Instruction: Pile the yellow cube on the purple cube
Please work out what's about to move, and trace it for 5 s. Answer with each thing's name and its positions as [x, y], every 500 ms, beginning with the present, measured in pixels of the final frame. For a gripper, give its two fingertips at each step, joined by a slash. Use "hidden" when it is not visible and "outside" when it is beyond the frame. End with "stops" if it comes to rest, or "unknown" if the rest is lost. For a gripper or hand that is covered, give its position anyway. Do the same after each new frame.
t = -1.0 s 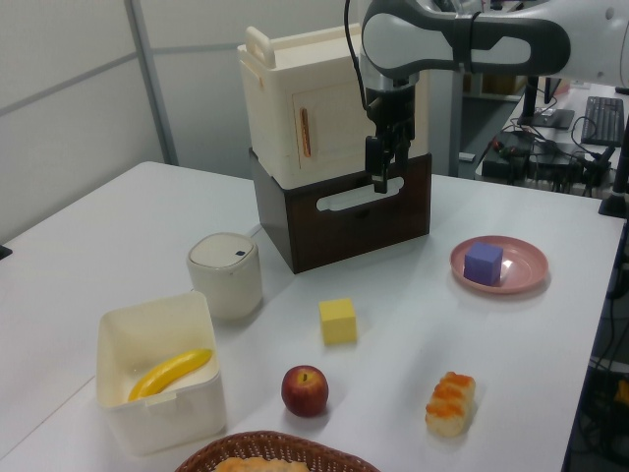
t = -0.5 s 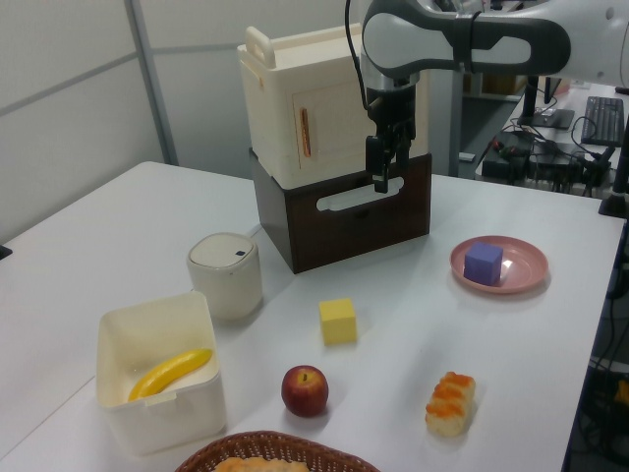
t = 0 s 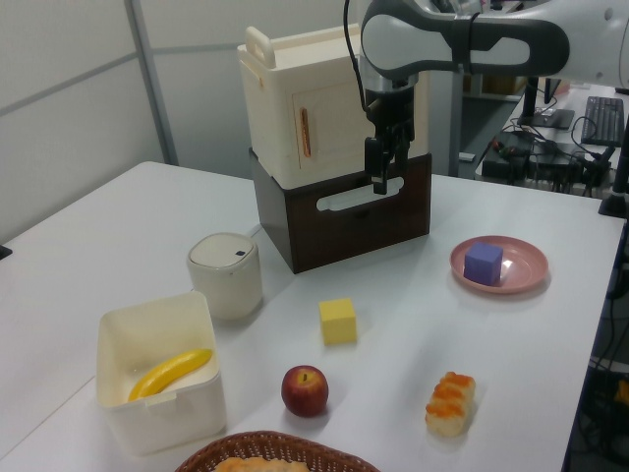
yellow cube: [337, 322] [337, 322] [337, 322] [337, 322] [337, 322] [336, 280] [382, 228] [431, 202] [484, 210] [491, 231] [488, 239]
gripper: [401, 170]/[382, 192] [374, 209]/[358, 232] [336, 274]/[327, 300] [331, 294]/[327, 321] [338, 309]/[337, 328] [338, 270]/[336, 285] [379, 205]/[375, 221] [436, 188]/[431, 203] [491, 198]/[487, 211] [496, 223]/[492, 235] [492, 221]/[486, 241]

